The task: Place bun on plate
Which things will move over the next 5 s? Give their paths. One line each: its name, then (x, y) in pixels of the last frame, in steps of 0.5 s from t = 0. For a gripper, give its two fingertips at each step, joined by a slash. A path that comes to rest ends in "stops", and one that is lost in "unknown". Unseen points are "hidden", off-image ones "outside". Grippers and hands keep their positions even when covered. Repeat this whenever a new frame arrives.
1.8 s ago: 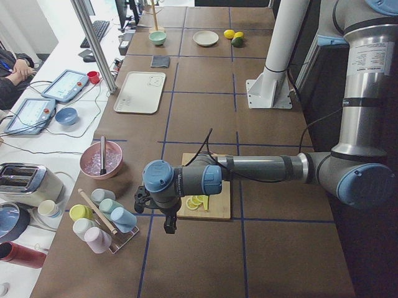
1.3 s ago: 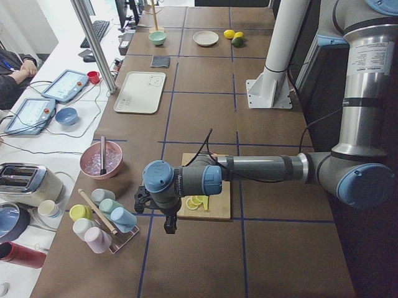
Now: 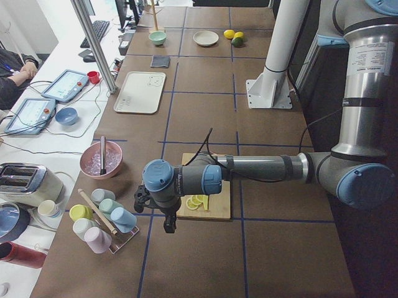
round cream plate: (206, 39) (206, 39) (206, 39) (206, 39) (206, 39) (206, 37) (203, 32) (191, 26) (185, 55) (195, 78) (201, 89)
robot's right gripper: (195, 8)/(197, 4) (200, 20)/(201, 16) (206, 31)/(205, 26) (207, 34)/(207, 29) (208, 35)/(207, 31) (207, 34)/(207, 33) (205, 25)/(205, 25) (192, 23)/(192, 23) (188, 50)/(188, 50) (200, 77)/(201, 77) (205, 82)/(205, 82)

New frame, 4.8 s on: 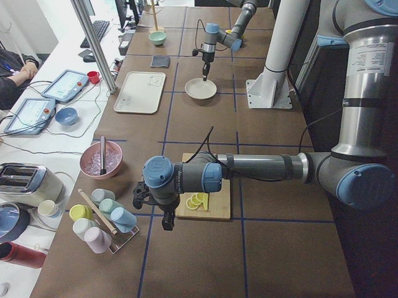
robot's left gripper: (172, 225)/(175, 202) (172, 226)/(176, 202) (169, 217)/(173, 194) (171, 177)/(174, 158) (183, 158)/(184, 141) (195, 165)/(194, 150) (199, 168)/(198, 153) (204, 169)/(203, 154) (205, 168)/(204, 153) (204, 167)/(203, 154) (204, 164)/(203, 158)
robot's right gripper: (204, 81)/(205, 81) (205, 82)/(205, 82) (202, 80)/(205, 77) (198, 71)/(201, 66) (193, 60)/(193, 53) (188, 50)/(189, 43) (188, 44)/(189, 38) (188, 41)/(189, 35) (188, 39)/(189, 34) (188, 37)/(189, 31) (189, 31)/(190, 25)

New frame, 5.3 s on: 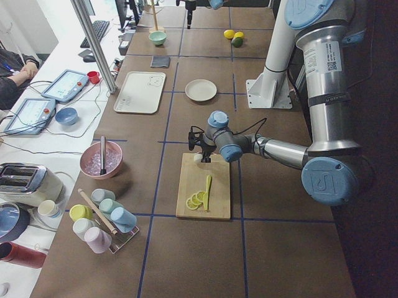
small white bun: (198, 158) (193, 132) (188, 106) (190, 91) (195, 81) (196, 84) (198, 87) (199, 88) (200, 90) stops
robot's left gripper: (204, 162)/(203, 157) (201, 148)/(200, 144) (191, 111)/(191, 108) (196, 93)/(195, 90) (199, 84)/(199, 81) (201, 87)/(201, 84) (201, 90)/(201, 87) (202, 91)/(202, 87) (202, 92)/(202, 84) (197, 88)/(198, 78) (184, 98)/(186, 88)
robot's right gripper: (189, 30)/(189, 24) (190, 23)/(190, 18) (192, 15)/(192, 10) (196, 6)/(196, 1) stops

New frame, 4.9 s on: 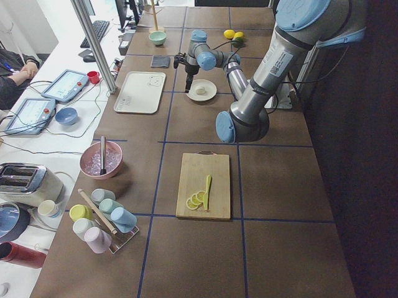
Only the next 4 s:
robot's left gripper: (186, 94)/(188, 85) (173, 117)/(178, 105) (162, 158)/(169, 142) (165, 208)/(173, 188) (177, 221)/(181, 199) (177, 220)/(179, 197) (175, 220)/(178, 197) stops

